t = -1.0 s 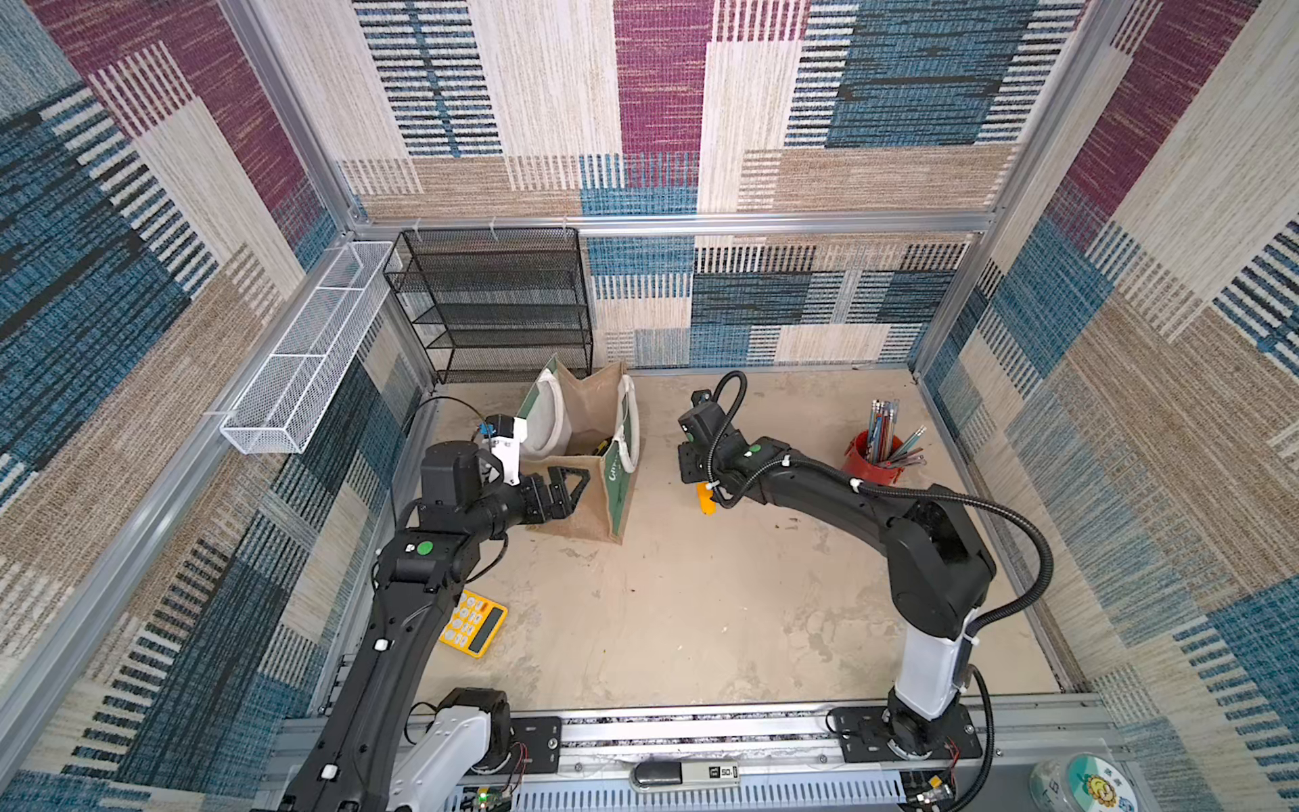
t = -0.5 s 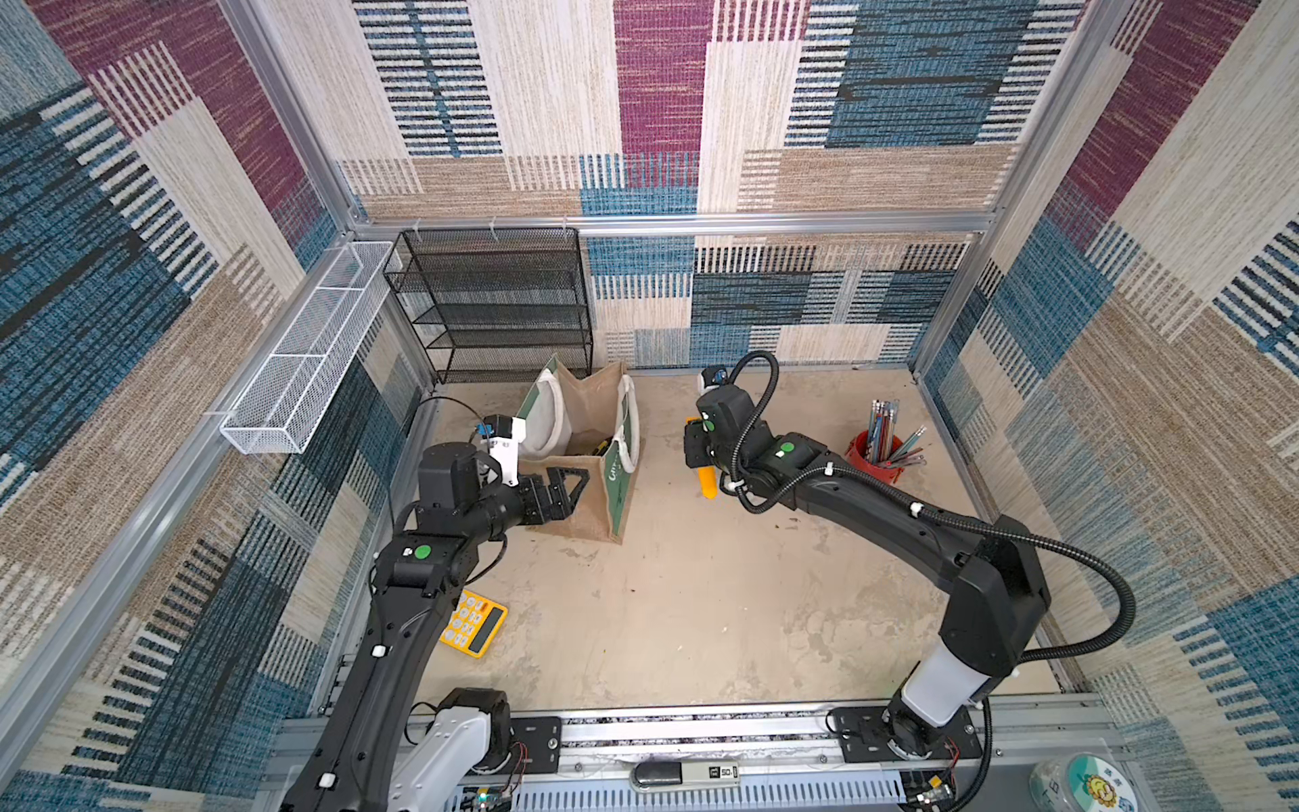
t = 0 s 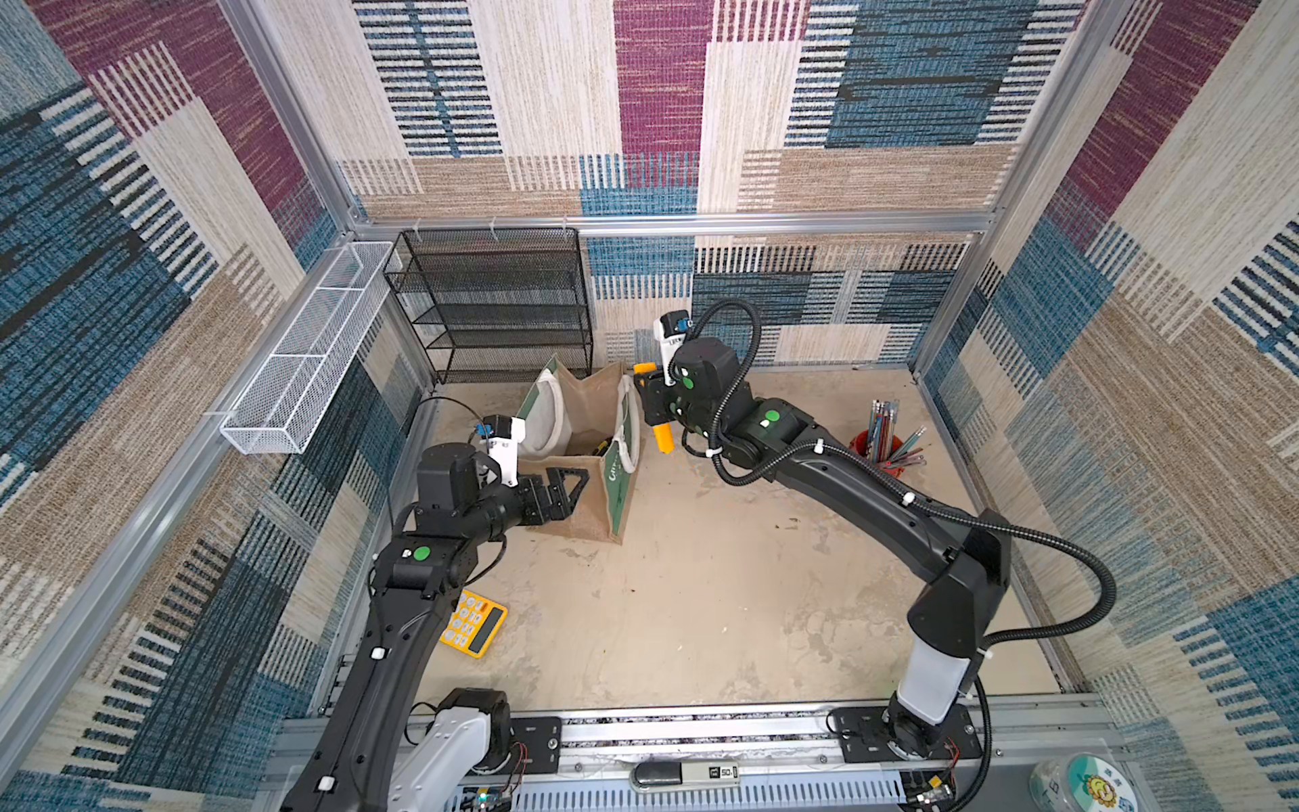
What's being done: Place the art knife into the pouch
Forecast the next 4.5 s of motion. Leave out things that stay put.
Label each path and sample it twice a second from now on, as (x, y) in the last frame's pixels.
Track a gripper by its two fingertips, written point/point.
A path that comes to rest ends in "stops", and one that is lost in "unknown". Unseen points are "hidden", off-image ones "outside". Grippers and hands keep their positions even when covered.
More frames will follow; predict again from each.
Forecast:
yellow art knife: (656, 408) (589, 394) hidden hidden hidden hidden hidden hidden hidden hidden
robot's left gripper: (542, 479)/(586, 474) (541, 479)/(586, 474) (541, 479)/(586, 475) (536, 477)/(581, 472) (524, 494)/(567, 478) (487, 496)/(541, 485) (487, 511)/(539, 507) (489, 488)/(542, 486) stops
robot's right gripper: (636, 378)/(654, 375) (564, 366)/(581, 361) (540, 373)/(588, 355) (609, 368)/(663, 347) (763, 416)/(818, 412) (865, 460)/(924, 480) (881, 476)/(936, 501) (856, 452)/(910, 467) (845, 471)/(898, 477) (841, 471)/(893, 475)

